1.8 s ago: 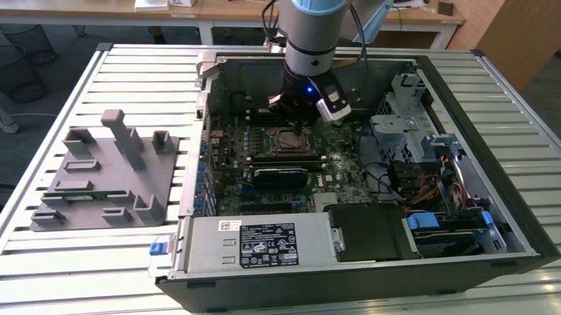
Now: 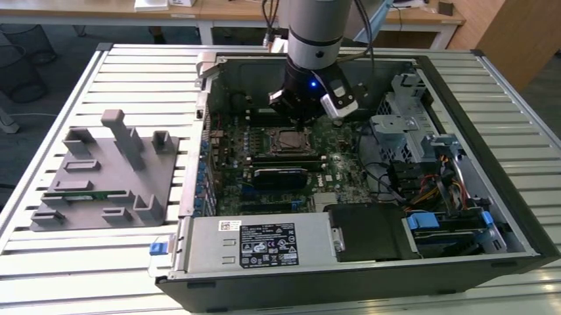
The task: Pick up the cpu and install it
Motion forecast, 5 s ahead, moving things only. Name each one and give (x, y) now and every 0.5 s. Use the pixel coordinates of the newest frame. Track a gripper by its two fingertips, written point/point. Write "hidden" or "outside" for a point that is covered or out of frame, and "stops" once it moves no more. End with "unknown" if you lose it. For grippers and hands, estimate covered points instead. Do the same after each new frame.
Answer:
gripper: (298, 134)/(298, 134) (299, 137)/(299, 137) (299, 137)/(299, 137) (299, 136)/(299, 136) (299, 148)/(298, 148) (292, 149)/(292, 149) (289, 150)/(289, 150) (286, 152)/(285, 152) (285, 155)/(284, 155) (281, 157)/(280, 157) (278, 157)/(277, 157)

